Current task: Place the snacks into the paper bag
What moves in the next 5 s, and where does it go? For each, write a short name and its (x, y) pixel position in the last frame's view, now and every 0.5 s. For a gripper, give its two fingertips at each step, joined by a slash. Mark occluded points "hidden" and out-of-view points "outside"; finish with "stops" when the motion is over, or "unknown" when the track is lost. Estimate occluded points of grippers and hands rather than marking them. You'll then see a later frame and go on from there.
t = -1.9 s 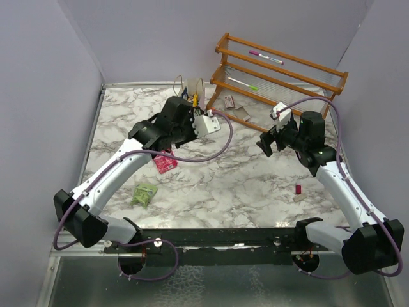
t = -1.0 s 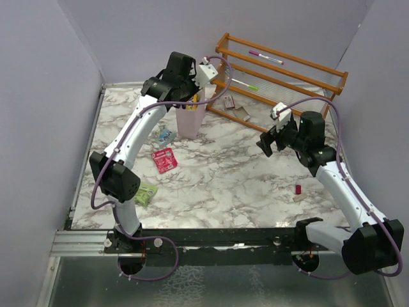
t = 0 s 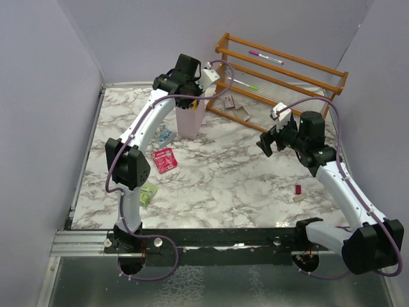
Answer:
green snack packet: (144, 194) (144, 194) (144, 194) (144, 194) (144, 194) (144, 195) (143, 195) (144, 192) (150, 174) (157, 143) (178, 114)
robot's left gripper: (188, 99)/(189, 101) (186, 97)/(192, 103) (181, 98)/(187, 105) (155, 130)/(162, 136) (144, 168)/(151, 175) (139, 187)/(147, 198) (141, 194)/(145, 199) (144, 193)/(145, 195) (150, 173)/(152, 175) (158, 145)/(159, 146) (179, 107)/(180, 108)

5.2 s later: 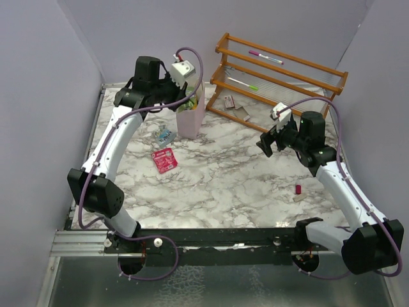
robot's left gripper: (186, 99)/(187, 100) (189, 94)/(190, 95) (186, 94)/(187, 95) (185, 94)/(186, 94) (188, 91)/(188, 91) (190, 93)/(191, 94) (190, 92)/(195, 97) (185, 92)/(192, 97) (173, 103)/(183, 112) (156, 132)/(166, 140) (151, 143)/(160, 149)

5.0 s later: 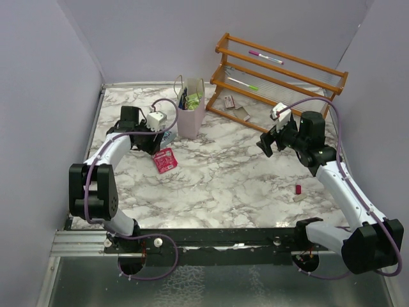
light blue snack packet: (165, 136) (165, 136) (165, 136) (165, 136) (164, 135) (161, 124) (176, 111) (183, 99) (185, 94) (189, 93) hidden
robot's left gripper: (150, 143)/(160, 149) (150, 130)/(159, 134) (154, 126)/(163, 130) (159, 132)/(162, 134) (159, 134)/(160, 134) (151, 118)/(153, 119) (168, 107)/(170, 109) (177, 94)/(179, 95) (181, 87)/(182, 89) (184, 85)/(185, 86) (184, 85)/(185, 86)

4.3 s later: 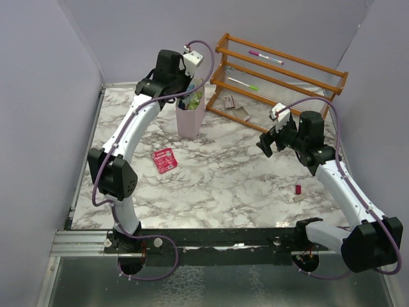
robot's left gripper: (182, 87)/(184, 88) (185, 84)/(187, 85) (184, 86)/(186, 87) (188, 95)/(190, 97) (185, 93)/(194, 100) (183, 84)/(195, 93) (177, 89)/(189, 99) (164, 112)/(176, 124) (154, 137)/(166, 148) (155, 146)/(166, 156) (153, 157)/(163, 165)

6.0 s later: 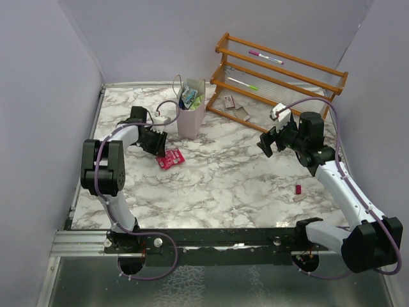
red snack packet: (170, 159) (170, 161) (171, 162) (171, 162) (171, 162) (171, 162) (172, 163) (172, 163) (170, 161) (173, 147) (180, 121)
robot's left gripper: (161, 154)/(165, 156) (164, 152)/(168, 154) (165, 151)/(173, 158) (167, 155)/(175, 167) (169, 159)/(176, 171) (169, 158)/(177, 172) (169, 160)/(176, 174) (170, 163)/(174, 171) (171, 167)/(172, 168) (172, 160)/(172, 160) (177, 130)/(177, 130)

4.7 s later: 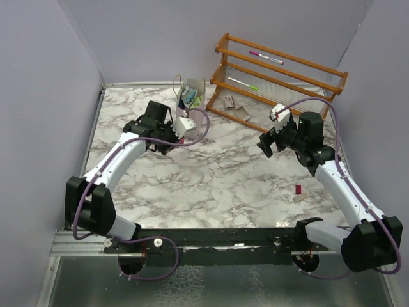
red snack packet: (176, 139) (183, 106) (188, 90) (190, 81) (195, 89) (197, 95) stops
robot's left gripper: (173, 148)/(174, 148) (180, 115)/(181, 115) (190, 94)/(190, 94) (191, 87)/(191, 88) (196, 89)/(196, 90) (197, 95)/(197, 95) (191, 97)/(194, 98) (188, 97)/(196, 100) (173, 80)/(188, 90) (148, 86)/(170, 100) (135, 104)/(159, 114)
robot's right gripper: (258, 143)/(274, 127) (257, 143)/(274, 127) (257, 143)/(274, 127) (257, 143)/(274, 127) (257, 143)/(274, 127) (257, 143)/(274, 127) (257, 143)/(274, 127) (257, 143)/(274, 127) (258, 143)/(275, 127) (259, 141)/(277, 127) (265, 130)/(286, 118)

